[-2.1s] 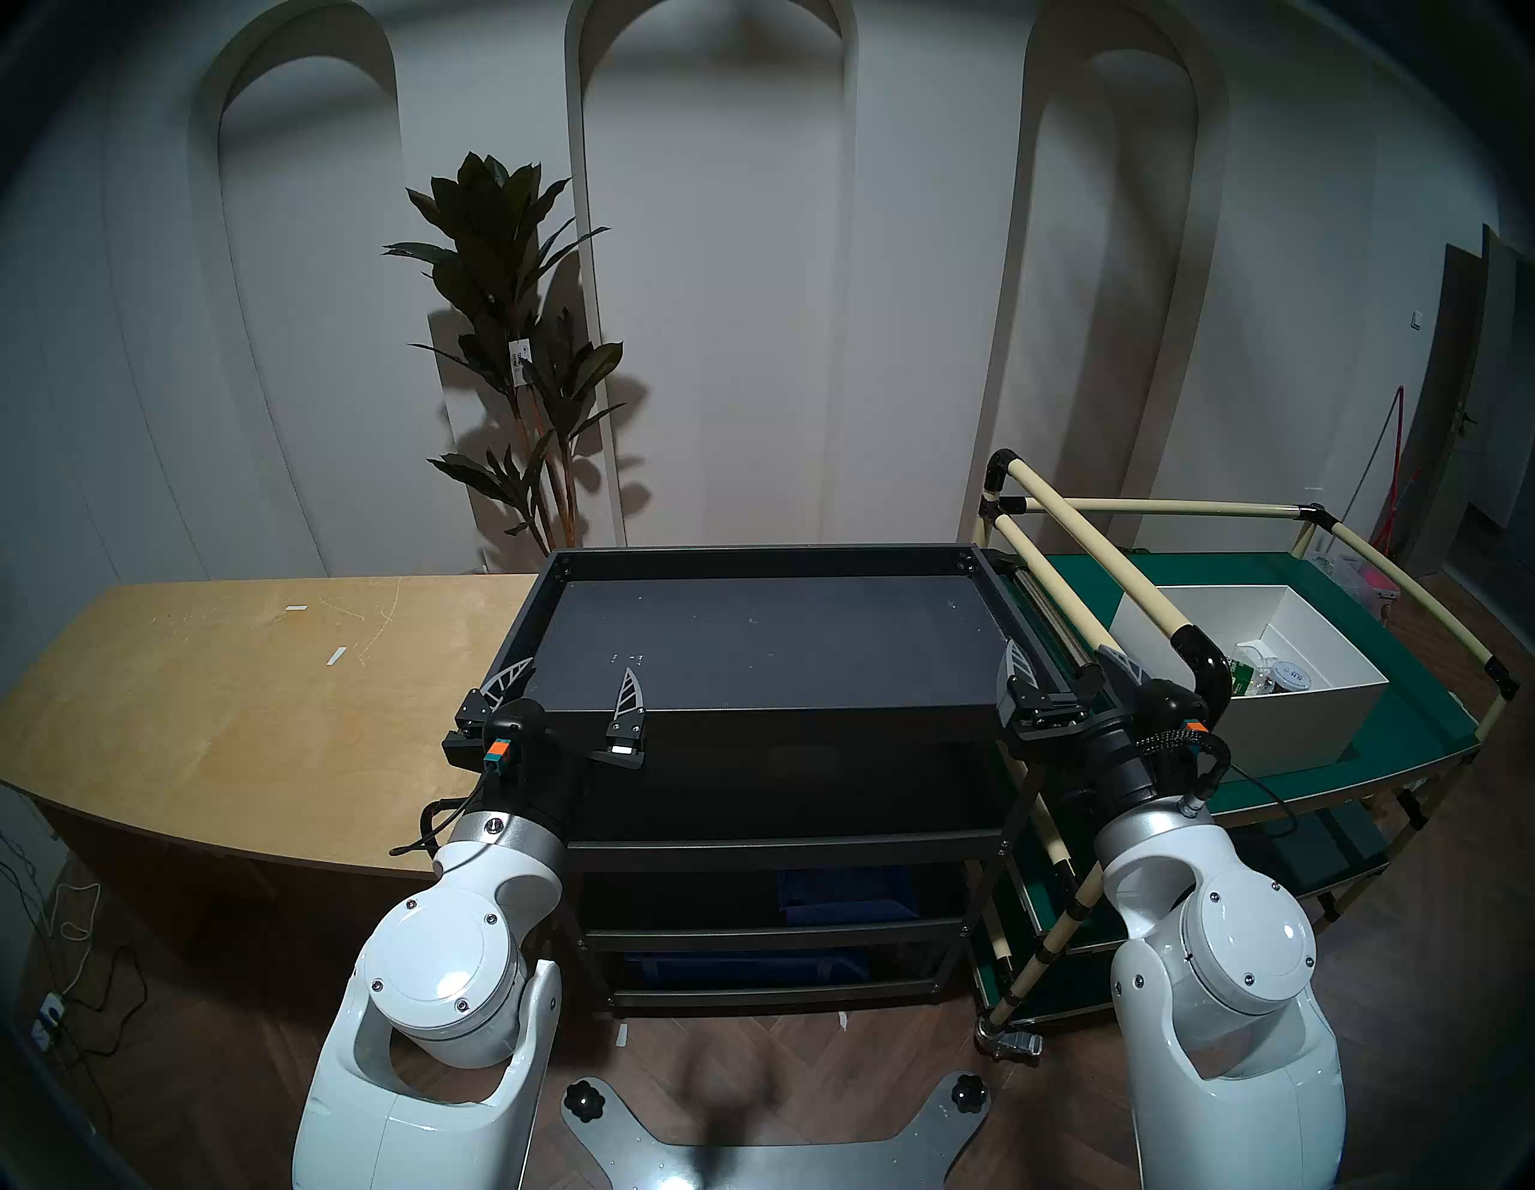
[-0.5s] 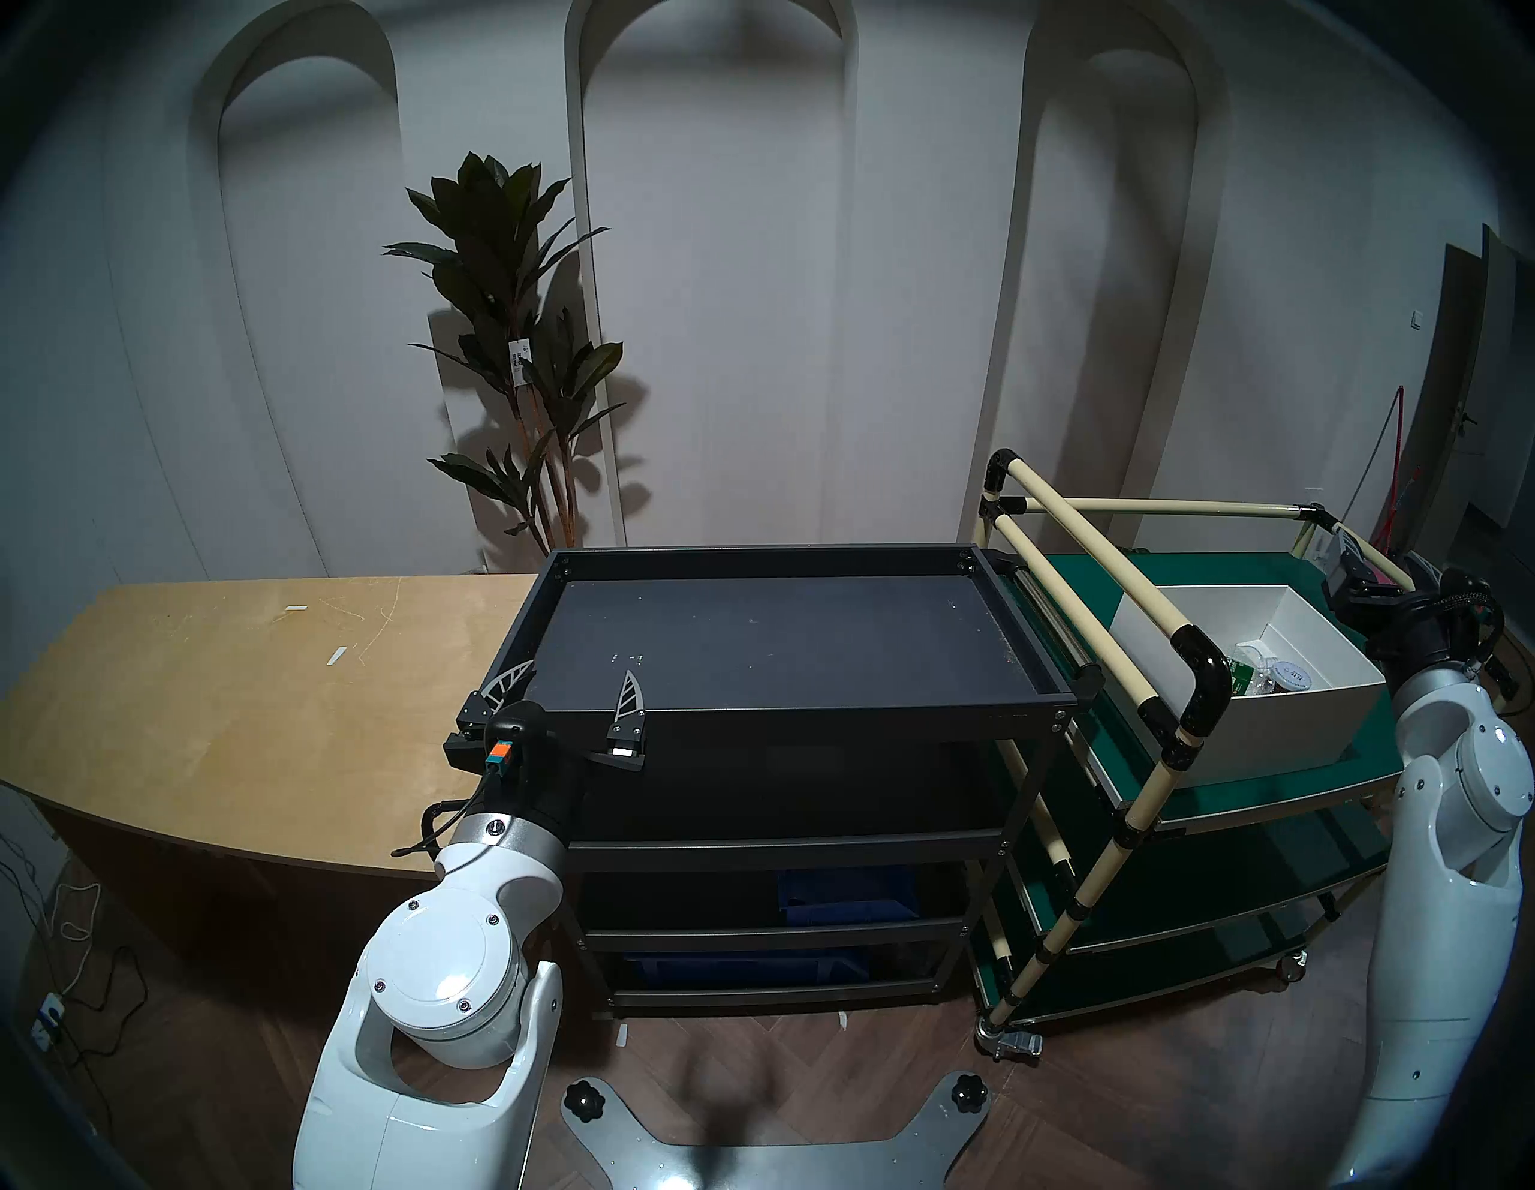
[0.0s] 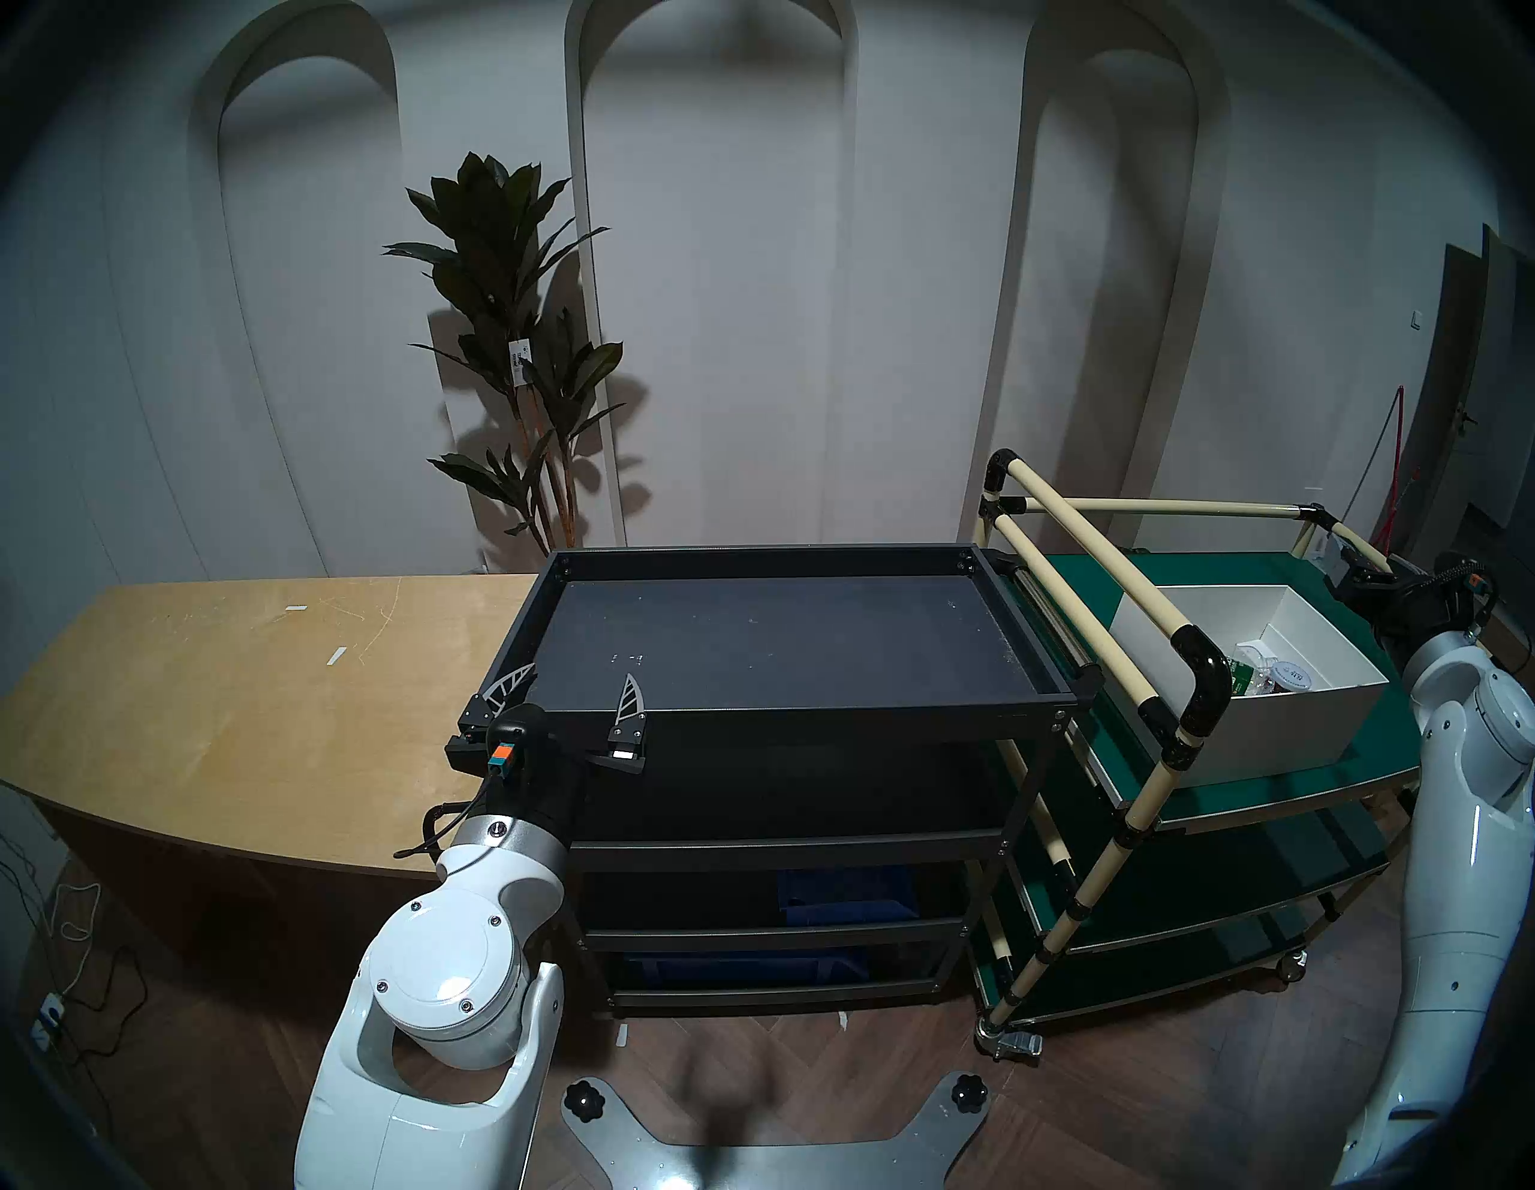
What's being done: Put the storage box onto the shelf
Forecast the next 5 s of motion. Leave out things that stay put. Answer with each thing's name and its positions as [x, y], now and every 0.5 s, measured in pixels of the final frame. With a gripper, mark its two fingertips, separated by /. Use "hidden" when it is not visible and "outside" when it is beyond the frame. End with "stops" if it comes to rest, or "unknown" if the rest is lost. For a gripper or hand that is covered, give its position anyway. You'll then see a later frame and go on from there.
robot's right gripper: [1381, 547]/[1325, 528] [1380, 505]/[1329, 488] [1389, 488]/[1342, 474] [1376, 469]/[1328, 469] [1397, 475]/[1357, 482] [1416, 480]/[1392, 495] [1423, 525]/[1408, 557] [1421, 559]/[1413, 612] [1410, 612]/[1410, 674] [1387, 647]/[1390, 711] [1344, 650]/[1342, 712]

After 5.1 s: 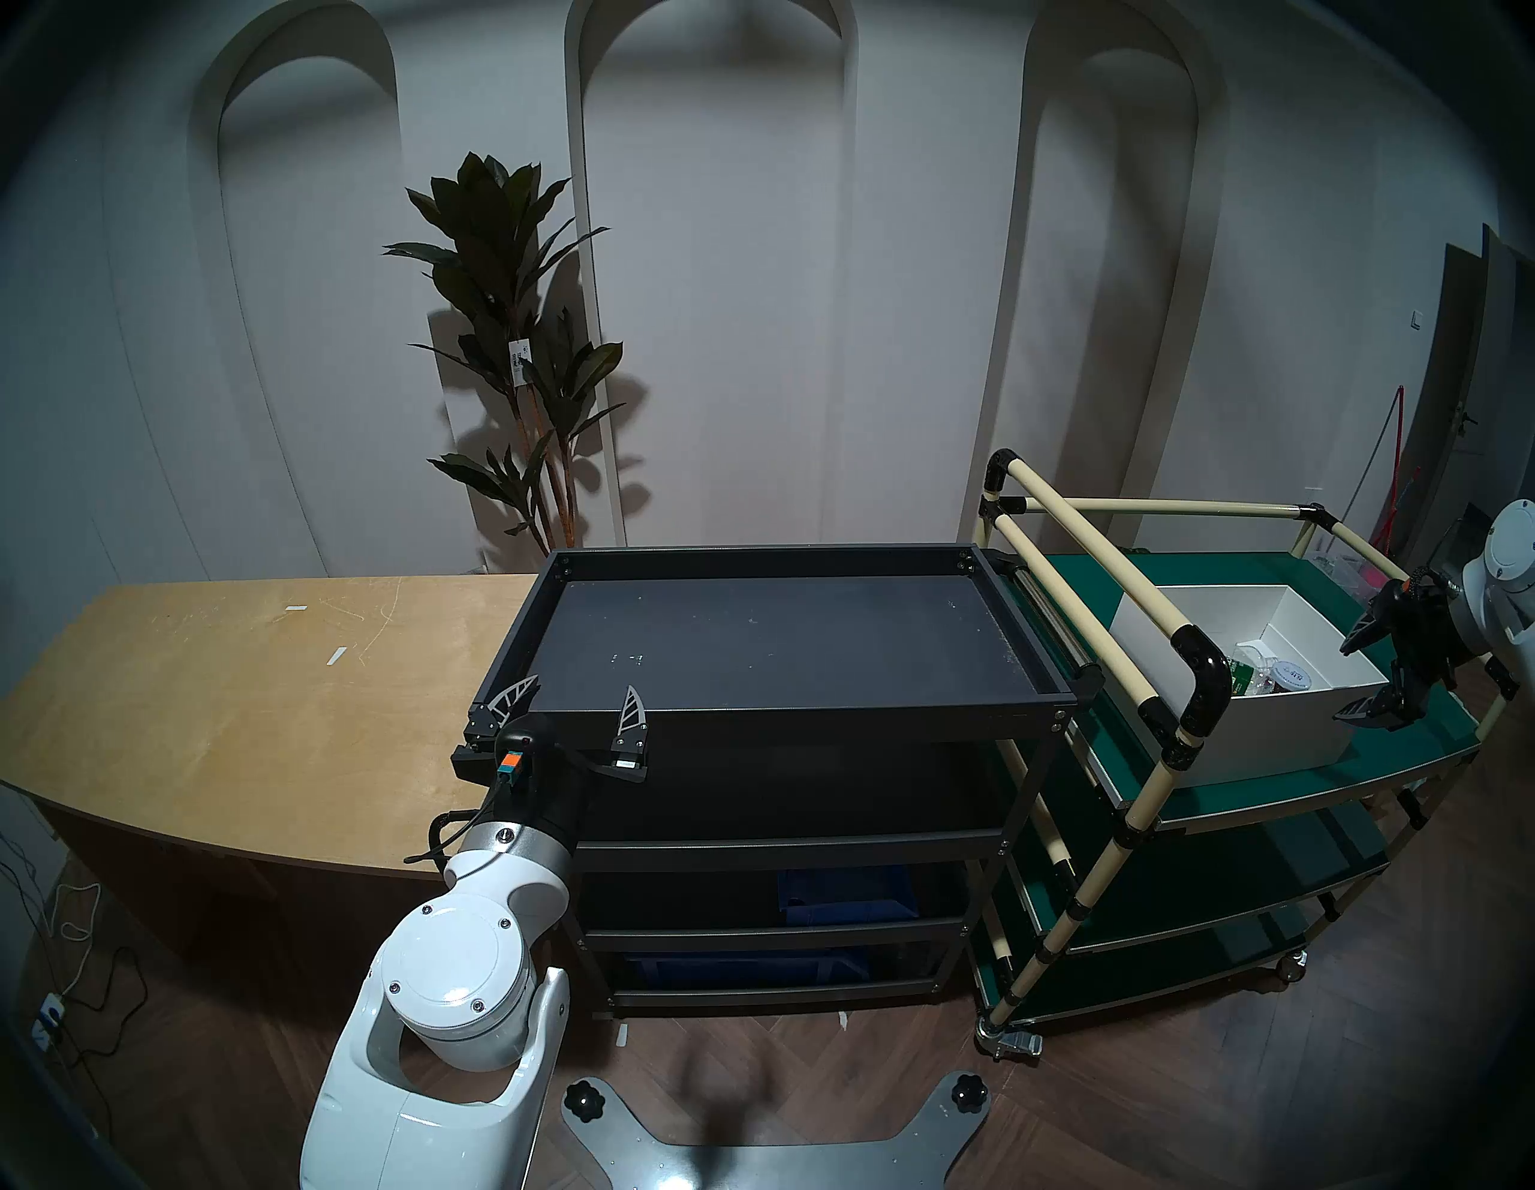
white storage box: [1245, 679] [1245, 679] [1245, 679] [1245, 679] [1245, 679] [1283, 674] [1283, 674] [1302, 654] [1321, 634] [1341, 614] [1304, 552]
robot's right gripper: [1340, 648]/[1337, 710] [1310, 645]/[1305, 706] [1272, 669]/[1267, 729] [1240, 706]/[1234, 763] [1226, 714]/[1220, 769] [1233, 727]/[1232, 732] [1234, 724]/[1234, 728] [1258, 715]/[1258, 719] [1286, 694]/[1286, 698] [1317, 651]/[1318, 655] [1323, 599]/[1323, 604]

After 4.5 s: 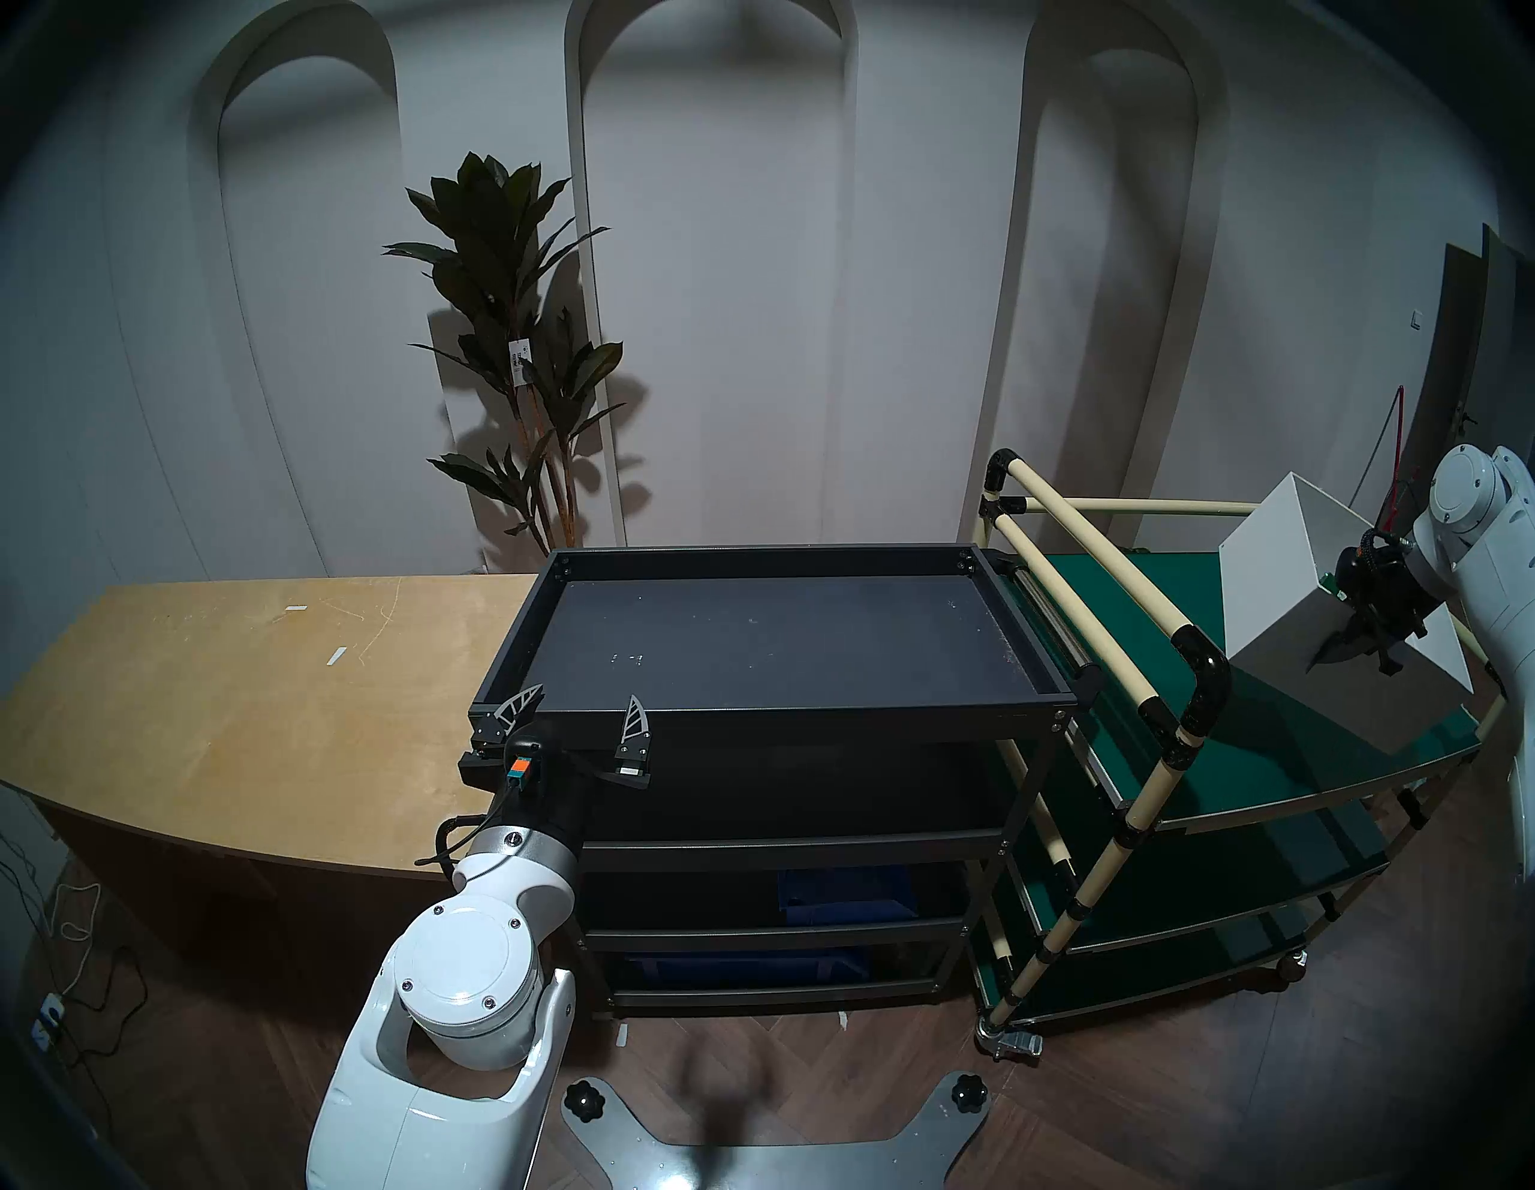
white storage box: [1341, 614] [1304, 552] [1267, 489] [1230, 427] [1183, 377] [1136, 327] [1080, 329] [1018, 366] [976, 408] [962, 456] [948, 504]
robot's right gripper: [1317, 651]/[1318, 655] [1323, 599]/[1323, 604] [1291, 543]/[1291, 548] [1216, 484]/[1217, 489] [1166, 424]/[1167, 429] [1125, 370]/[1126, 375] [1040, 397]/[1041, 402] [956, 419]/[958, 424] [957, 463]/[959, 469] [912, 521]/[914, 526] [888, 556]/[890, 562]

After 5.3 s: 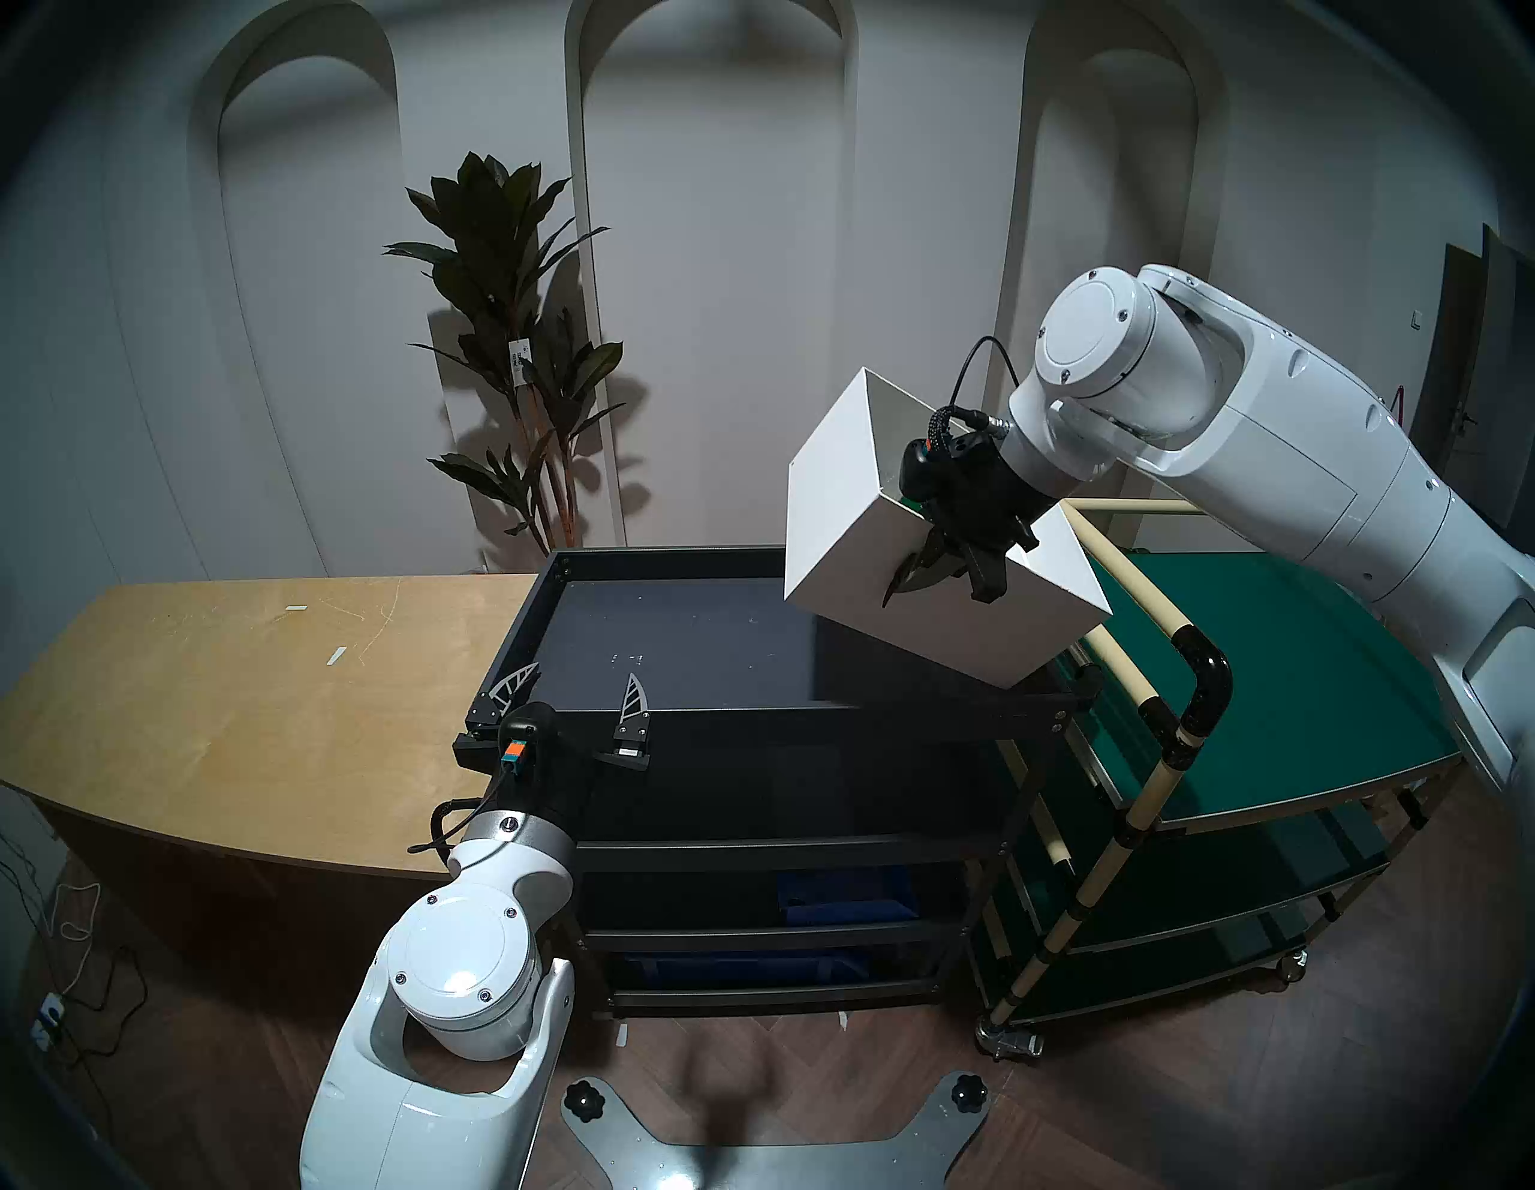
white storage box: [940, 533] [943, 549] [938, 566] [933, 578] [927, 594] [927, 604] [927, 612] stops
robot's right gripper: [891, 582]/[892, 588] [893, 606]/[893, 611] [887, 616]/[886, 621] [873, 628]/[872, 632] [857, 644]/[856, 648] [853, 671]/[852, 675] [858, 676]/[857, 689] [870, 630]/[866, 684] [880, 544]/[875, 597] [932, 405]/[919, 452] [1034, 261]/[1014, 293]

